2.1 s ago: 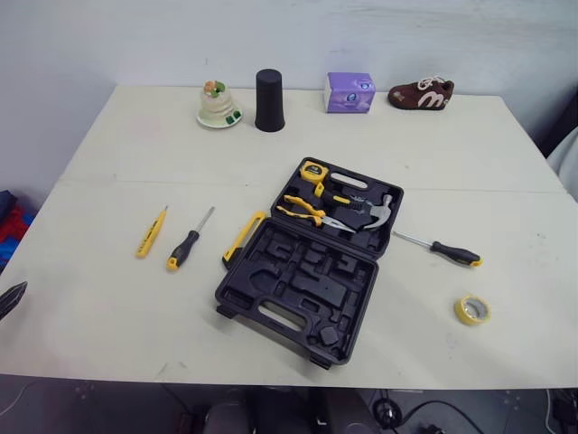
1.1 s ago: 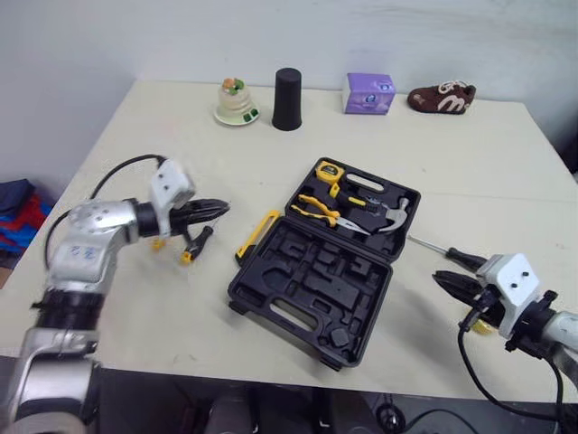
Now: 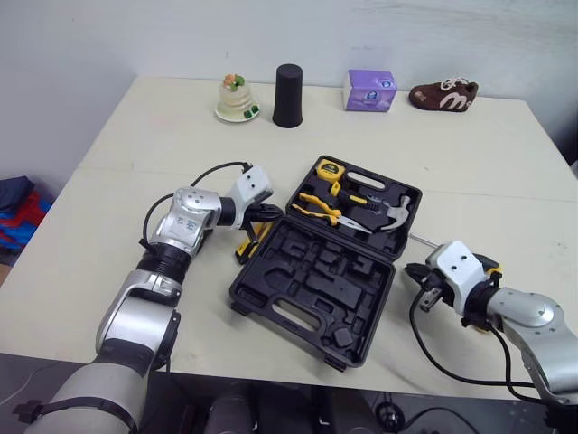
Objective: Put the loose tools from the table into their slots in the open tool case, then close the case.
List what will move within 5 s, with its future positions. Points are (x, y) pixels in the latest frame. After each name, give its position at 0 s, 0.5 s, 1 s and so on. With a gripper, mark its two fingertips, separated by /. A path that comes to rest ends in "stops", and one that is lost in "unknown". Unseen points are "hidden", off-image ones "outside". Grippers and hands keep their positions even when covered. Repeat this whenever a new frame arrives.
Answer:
black plastic tool case: (329, 262) (331, 265) (334, 274) (331, 284) (329, 286) (327, 286) (323, 286) (322, 286) (326, 288) (330, 288) (331, 288)
black and yellow flathead screwdriver: (203, 235) (204, 234) (200, 235) (197, 236) (198, 235) (196, 237) (191, 241) (190, 241) (196, 239) (201, 233) (292, 243)
black and yellow Phillips screwdriver: (459, 255) (459, 255) (455, 253) (453, 252) (453, 253) (450, 252) (443, 250) (443, 250) (449, 252) (453, 254) (456, 256)
yellow voltage tester pen: (169, 225) (169, 224) (165, 226) (162, 227) (162, 226) (159, 230) (154, 233) (153, 234) (159, 230) (163, 229) (166, 228)
yellow utility knife: (257, 236) (257, 236) (255, 236) (251, 237) (252, 236) (249, 238) (245, 241) (244, 241) (248, 240) (253, 240) (255, 239)
left gripper: (281, 210)/(283, 215) (286, 215)/(288, 220) (281, 231)/(281, 237) (267, 253)/(266, 258) (223, 248)/(229, 260) (76, 241)/(104, 267) (27, 247)/(60, 266) (100, 231)/(134, 251) (181, 233)/(208, 254) (191, 239)/(200, 247) (266, 240)/(264, 257)
right gripper: (407, 264)/(405, 269) (400, 266)/(398, 271) (402, 263)/(401, 269) (398, 264)/(396, 270) (457, 262)/(446, 277) (576, 267)/(547, 297) outside (540, 216)/(506, 251) (446, 212)/(415, 263) (445, 221)/(416, 270) (475, 252)/(451, 305)

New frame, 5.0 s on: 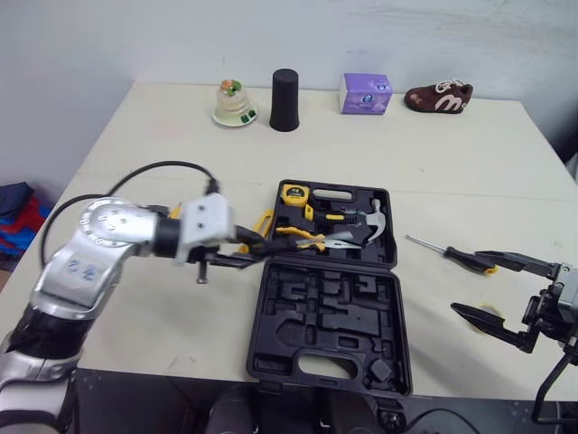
black and yellow flathead screwdriver: (292, 243) (302, 255) (312, 267) (314, 275) (314, 278) (316, 281) (316, 283) (316, 284) (314, 285) (312, 285) (309, 284)
left gripper: (266, 240)/(264, 257) (281, 249)/(279, 265) (296, 259)/(294, 273) (301, 266)/(298, 279) (308, 261)/(306, 282) (320, 255)/(320, 283) (320, 267)/(319, 286) (320, 280)/(319, 288) (225, 262)/(239, 277) (107, 237)/(138, 263) (79, 232)/(115, 254)
right gripper: (475, 252)/(451, 305) (471, 252)/(447, 305) (467, 252)/(442, 305) (463, 253)/(439, 306) (459, 253)/(435, 305) (457, 254)/(433, 306) (457, 258)/(433, 309) (458, 261)/(433, 312) outside outside outside

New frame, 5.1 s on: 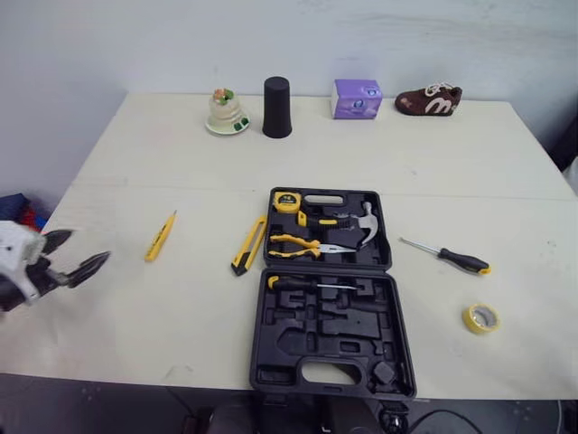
black and yellow Phillips screwdriver: (450, 257) (452, 257) (445, 251) (418, 231) (342, 306) (338, 303) (341, 297) stops
left gripper: (73, 231)/(110, 252) (212, 230)/(223, 272) (243, 241)/(247, 290) (250, 246)/(251, 300) (251, 256)/(250, 309) (250, 267)/(250, 319) (249, 266)/(249, 317) (250, 264)/(250, 316) (248, 262)/(249, 314) (246, 260)/(247, 311) (170, 262)/(183, 302)
right gripper: outside (501, 243)/(475, 274) (453, 251)/(449, 264) (430, 231)/(426, 249) (350, 295)/(348, 314) (348, 292)/(345, 312) (348, 288)/(346, 306) (350, 274)/(344, 309) (342, 282)/(338, 304) (334, 290)/(332, 299) outside

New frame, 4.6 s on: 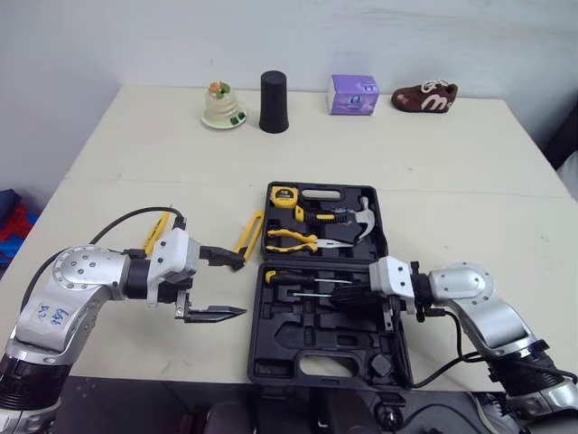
yellow voltage tester pen: (156, 232) (156, 233) (155, 234) (150, 237) (147, 238) (157, 232) (187, 212) (274, 269) (305, 304) (303, 305) (303, 309)
left gripper: (246, 259)/(247, 311) (151, 262)/(167, 299) (57, 265)/(87, 287) (31, 253)/(70, 266) (99, 232)/(136, 244) (137, 234)/(158, 242) (172, 218)/(181, 226) (256, 262)/(254, 278) (289, 294)/(284, 307) (291, 297)/(286, 310) (303, 290)/(297, 312)
right gripper: (332, 291)/(331, 298) outside outside outside outside (467, 216)/(438, 263) (457, 237)/(433, 287) (471, 274)/(452, 325) (467, 286)/(449, 340) (458, 279)/(439, 335) (454, 278)/(436, 333)

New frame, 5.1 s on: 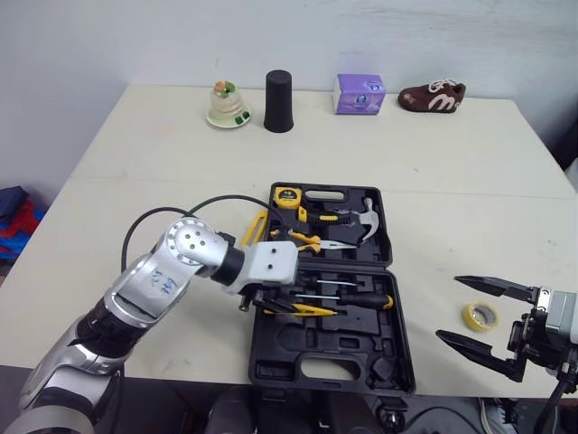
yellow utility knife: (249, 241) (250, 242) (251, 243) (251, 244) (250, 245) (248, 245) (244, 247) (252, 243) (252, 243) (247, 243) (273, 245)
left gripper: (305, 288)/(299, 312) (307, 295)/(302, 312) (309, 302)/(306, 313) (265, 287)/(272, 296) (154, 240)/(182, 255) (82, 231)/(123, 244) (166, 228)/(193, 257) (219, 232)/(247, 257) (239, 246)/(265, 256) (242, 239)/(256, 248) (268, 237)/(269, 262)
right gripper: (453, 278)/(435, 333) (457, 280)/(438, 334) (461, 283)/(442, 335) (463, 285)/(443, 335) outside outside (569, 245)/(523, 269) (465, 232)/(435, 274) (455, 236)/(427, 279) (443, 239)/(418, 286) (452, 261)/(432, 311)

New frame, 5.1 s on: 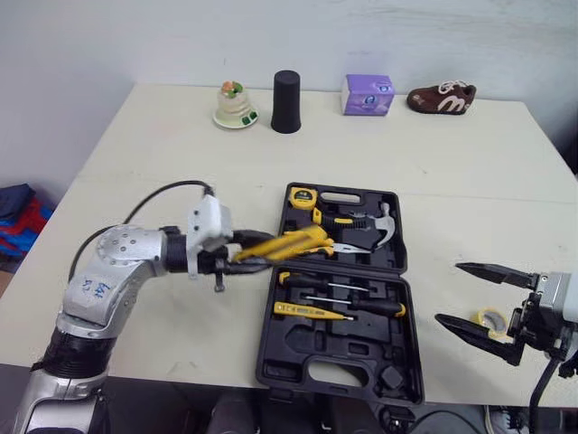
yellow utility knife: (278, 246) (336, 338) (326, 340) (331, 342) stops
left gripper: (274, 237)/(271, 265) (338, 323)/(331, 353) (329, 325)/(324, 354) (333, 328)/(328, 354) (333, 323)/(326, 363) (334, 332)/(328, 357) (335, 342)/(332, 349) (335, 342)/(332, 349) (267, 311)/(276, 321) (154, 260)/(181, 275) (87, 230)/(125, 247)
right gripper: (454, 265)/(434, 316) (466, 312)/(451, 374) (474, 300)/(455, 363) (467, 294)/(448, 354) (466, 291)/(446, 351) (468, 293)/(447, 351) (469, 296)/(447, 352) (467, 299)/(445, 353) outside outside outside

